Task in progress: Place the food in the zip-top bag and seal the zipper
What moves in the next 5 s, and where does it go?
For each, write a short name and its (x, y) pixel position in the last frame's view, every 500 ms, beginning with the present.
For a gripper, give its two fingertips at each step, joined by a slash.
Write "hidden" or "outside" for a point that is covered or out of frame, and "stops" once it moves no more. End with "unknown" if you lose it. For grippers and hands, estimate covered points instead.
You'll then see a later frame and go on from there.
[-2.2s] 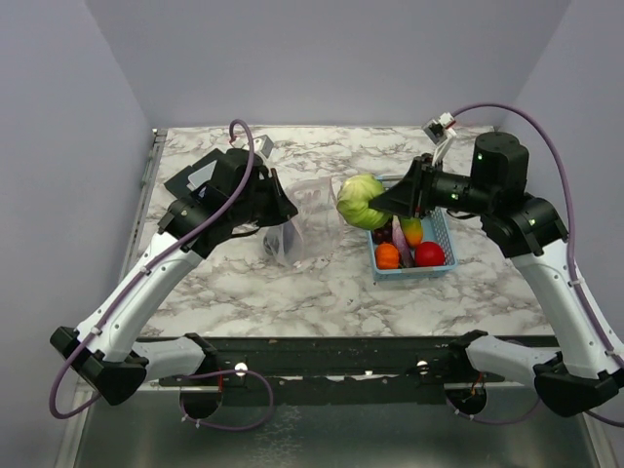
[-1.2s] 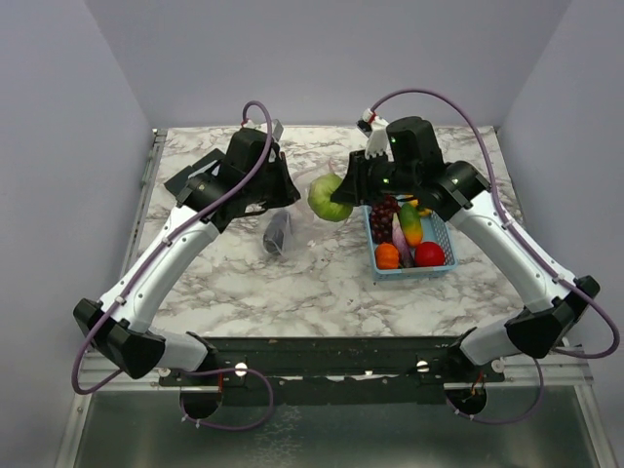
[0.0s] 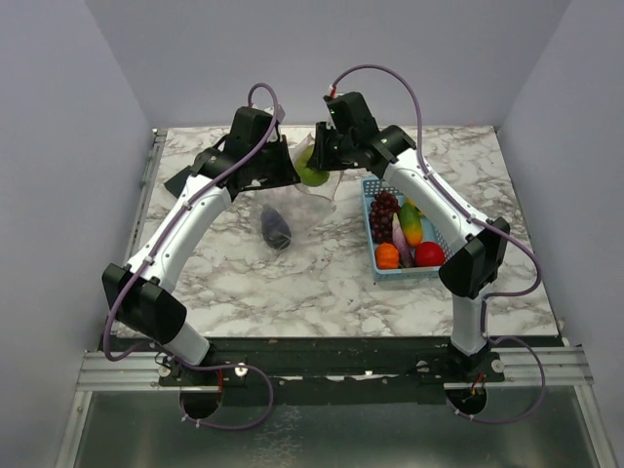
clear zip-top bag: (296, 197) (295, 198) (294, 200) (290, 202) (283, 205) stops
green cabbage: (313, 167) (308, 182) (302, 199) (290, 214) (276, 218) (276, 218) (276, 218) (276, 218) (276, 218) (276, 219) (283, 222)
dark purple eggplant: (275, 227) (272, 226) (269, 224) (260, 223) (247, 221) (247, 221) (247, 221) (247, 221) (247, 221) (247, 222) (256, 230)
robot's left gripper: (299, 179)/(299, 179) (294, 177)/(294, 177) (288, 174)/(288, 174) (290, 175)/(290, 175) (290, 175)/(290, 175) (290, 175)/(290, 175) (288, 179)/(288, 179) (287, 182)/(287, 182) stops
robot's right gripper: (314, 164)/(321, 164) (298, 163)/(325, 162) (300, 158)/(328, 157) (295, 154)/(325, 154) (304, 167)/(334, 166) (318, 201)/(341, 203) (309, 205)/(325, 214) (308, 209)/(321, 220) (314, 214)/(326, 225) (299, 218)/(311, 229) (301, 219)/(301, 219)

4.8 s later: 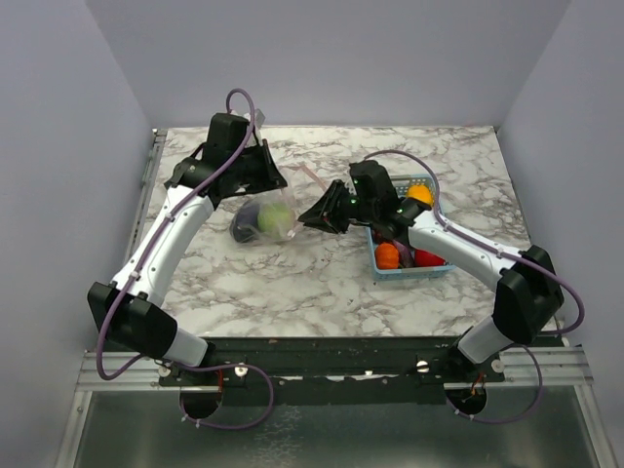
clear zip-top bag: (280, 206) (289, 211) (306, 219) (304, 225) (302, 216) (300, 215) (299, 208) (299, 208) (300, 211) stops
green cabbage: (276, 219) (295, 227) (318, 233) (312, 236) (303, 216) (297, 207) stops
dark purple eggplant: (247, 222) (272, 243) (310, 270) (310, 277) (301, 257) (295, 247) stops
robot's left gripper: (286, 183)/(286, 183) (280, 186)/(280, 186) (273, 200)/(273, 200) (279, 200)/(279, 200) (283, 194)/(283, 194) (286, 189)/(286, 189) (287, 184)/(287, 184) (288, 187)/(288, 187) (287, 195)/(287, 195) (286, 200)/(286, 200) (286, 201)/(286, 201)
robot's right gripper: (300, 220)/(303, 223) (300, 207)/(300, 207) (304, 190)/(304, 190) (313, 217)/(313, 217) (320, 223)/(320, 223) (312, 214)/(328, 215) (340, 195)/(365, 195) (379, 209)/(409, 208) (386, 236)/(416, 238) (381, 247)/(407, 251) (379, 250)/(399, 253)

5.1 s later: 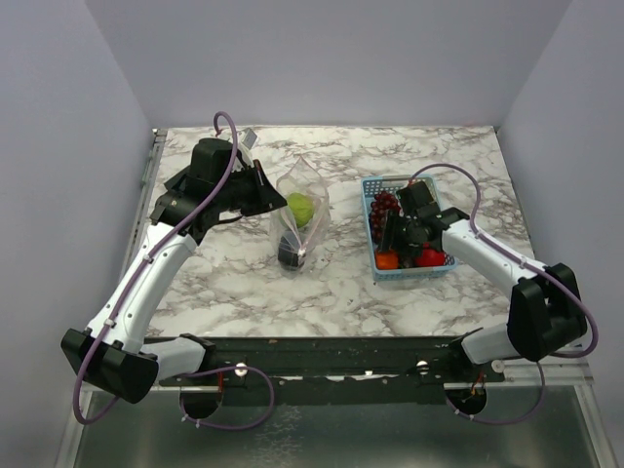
small orange pumpkin: (386, 257) (387, 235) (385, 206) (364, 179) (321, 185) (316, 203) (311, 222) (302, 240) stops
robot's left gripper: (286, 201)/(286, 201) (286, 201)/(286, 201) (286, 202)/(286, 202) (286, 202)/(286, 202) (289, 200)/(289, 200) (293, 197)/(293, 197) (300, 197)/(300, 197) stops
robot's right gripper: (381, 250)/(398, 253) (387, 238)/(402, 241) (387, 196)/(403, 199) (371, 169)/(383, 169) (320, 179)/(334, 175) (312, 196)/(328, 191) (310, 213)/(328, 205) (311, 211)/(337, 200) (351, 190)/(380, 184) (389, 216)/(418, 213) (413, 238)/(444, 240)

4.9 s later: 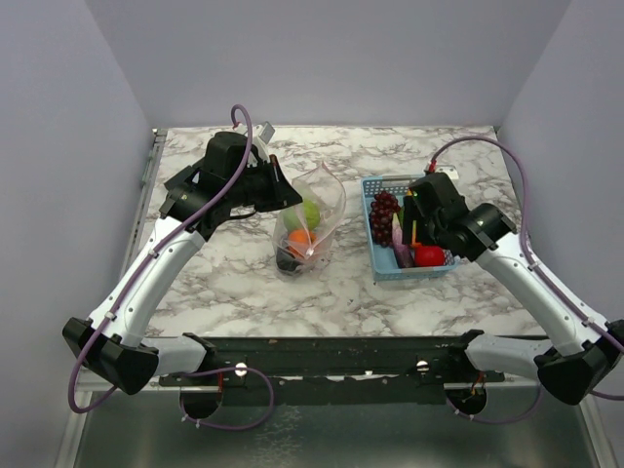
red tomato: (429, 254) (429, 254) (429, 254) (427, 255) (424, 237) (416, 196) (396, 168) (348, 176) (327, 192) (324, 207) (320, 219)
robot's right gripper: (409, 233)/(439, 233) (415, 248)/(449, 253) (414, 246)/(446, 252) (419, 251)/(440, 256) (422, 238)/(440, 243) (410, 192)/(429, 196) (394, 163)/(409, 162) (344, 176)/(359, 171) (321, 189)/(340, 183) (316, 207)/(335, 200) (310, 209)/(339, 201)

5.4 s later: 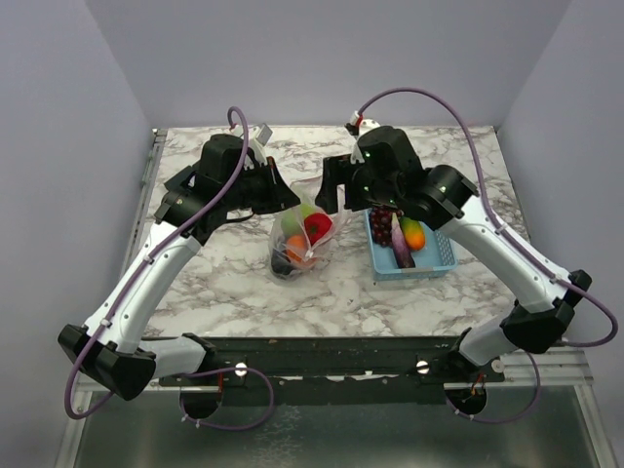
robot's right gripper: (317, 200)/(347, 194) (366, 186)/(398, 183) (398, 205)/(429, 205) (416, 217)/(444, 222) (409, 215)/(435, 222) (406, 221)/(430, 228) (403, 228)/(424, 233) (414, 226)/(414, 226) (414, 223)/(418, 224) (404, 225)/(425, 231) (400, 230)/(424, 237)

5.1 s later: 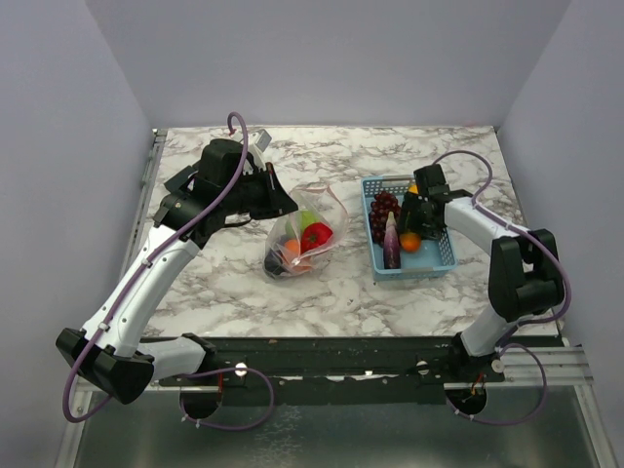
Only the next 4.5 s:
clear zip-top bag: (305, 231) (305, 232) (305, 233) (305, 233) (305, 233) (303, 235) (300, 238) (298, 242) stops
green cabbage: (302, 227) (302, 228) (302, 228) (302, 228) (302, 228) (298, 229) (293, 231) (288, 233) (286, 236) (283, 237)
dark purple eggplant: (278, 258) (277, 258) (277, 258) (277, 258) (277, 258) (272, 260) (268, 263) (267, 266) (270, 271) (268, 273)
small orange pumpkin: (296, 254) (296, 255) (295, 255) (295, 255) (295, 255) (292, 256) (288, 257) (285, 259) stops
red tomato: (316, 237) (316, 238) (316, 239) (316, 239) (316, 239) (311, 241) (307, 243) stops
green and orange mango: (409, 233) (412, 223) (410, 209) (379, 200) (337, 219) (322, 229) (315, 232) (309, 228) (303, 232) (284, 252)
slim purple and white eggplant: (391, 243) (403, 244) (413, 245) (413, 246) (415, 246) stops
robot's right gripper: (401, 231)/(422, 237) (405, 225)/(423, 230) (405, 209)/(423, 214) (376, 197)/(389, 195) (333, 225)/(344, 218) (314, 234)/(330, 231) (309, 233)/(326, 234) (302, 227)/(320, 231) (292, 223)/(311, 227) (291, 224)/(315, 228)

